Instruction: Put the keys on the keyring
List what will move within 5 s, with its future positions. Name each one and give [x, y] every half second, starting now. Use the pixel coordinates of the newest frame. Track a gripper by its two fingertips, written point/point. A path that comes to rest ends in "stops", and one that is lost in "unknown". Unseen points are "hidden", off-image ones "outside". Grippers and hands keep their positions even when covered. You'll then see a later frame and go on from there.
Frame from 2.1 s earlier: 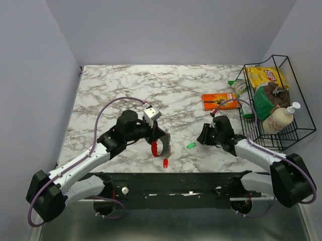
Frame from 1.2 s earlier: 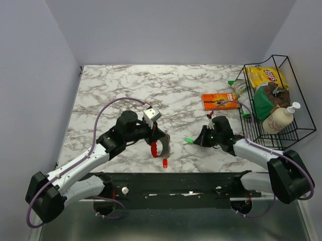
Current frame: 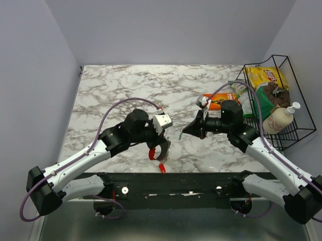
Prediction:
metal keyring holder with red handle: [159, 149] [162, 149] [164, 149] [164, 149] [163, 149] [164, 149] [166, 149] [168, 149] [169, 150] stops
key with green tag: [181, 135] [176, 141] [174, 144] [175, 144] [176, 143] [176, 144] [176, 148] [178, 152] [180, 153] [180, 154] [180, 155]
key with red tag: [162, 167] [164, 168] [165, 168] [165, 168] [165, 167] [166, 166] [170, 164] [174, 161] [176, 160] hidden [177, 168]
robot's left gripper: [167, 141]/[167, 141] [170, 141]/[170, 141] [172, 141]/[172, 141] [171, 142]/[171, 142] [171, 141]/[171, 141] [170, 141]/[170, 141] [170, 142]/[170, 142] [172, 142]/[172, 142] [172, 141]/[172, 141] [172, 142]/[172, 142] [171, 127]/[174, 137]
robot's right gripper: [183, 130]/[183, 130] [175, 138]/[175, 138] [173, 139]/[173, 139] [173, 138]/[173, 138] [174, 137]/[174, 137] [173, 137]/[174, 136] [178, 142]/[181, 131] [175, 142]/[175, 133] [173, 142]/[173, 138] stops

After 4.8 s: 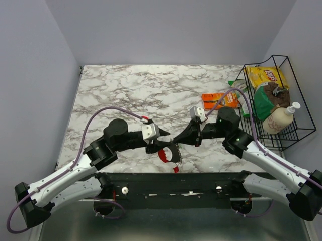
metal keyring holder with red handle: [170, 152] [171, 151] [171, 150] [171, 150] [170, 147] [165, 139] [168, 142] [170, 144] [173, 146] [170, 147] [170, 149]
key with red tag: [176, 169] [178, 167] [179, 167] hidden [178, 163] hidden hidden [167, 154] [175, 155] [170, 155] [173, 161]
robot's left gripper: [170, 135]/[172, 143] [175, 127]/[177, 136] [173, 134]/[174, 139] [173, 136]/[173, 138] [174, 137]/[174, 137] [171, 133]/[171, 133] [173, 136]/[173, 136] [174, 138]/[174, 138] [173, 139]/[173, 139] [173, 140]/[173, 140] [175, 141]/[175, 141]
robot's right gripper: [173, 140]/[173, 140] [173, 138]/[173, 138] [173, 137]/[173, 137] [174, 137]/[174, 137] [174, 137]/[175, 135] [178, 136]/[181, 124] [177, 136]/[177, 130] [177, 135]/[177, 135] [178, 138]/[179, 132] [177, 139]/[177, 133] [177, 138]/[176, 136]

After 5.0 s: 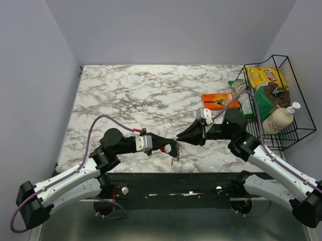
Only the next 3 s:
metal keyring holder with red handle: [170, 149] [171, 149] [171, 149] [172, 142] [171, 121] hidden hidden
key with red tag: [173, 161] hidden [165, 164] [168, 153] [172, 138] hidden [167, 103]
robot's left gripper: [175, 141]/[175, 141] [175, 141]/[175, 141] [177, 141]/[177, 141] [175, 134]/[175, 134] [173, 107]/[173, 107] [177, 112]/[177, 112] [169, 117]/[181, 127]
robot's right gripper: [177, 138]/[176, 136] [176, 140]/[176, 140] [176, 140]/[176, 139] [181, 137]/[187, 123] [184, 131]/[193, 119] [186, 137]/[196, 125] [189, 138]/[200, 126]

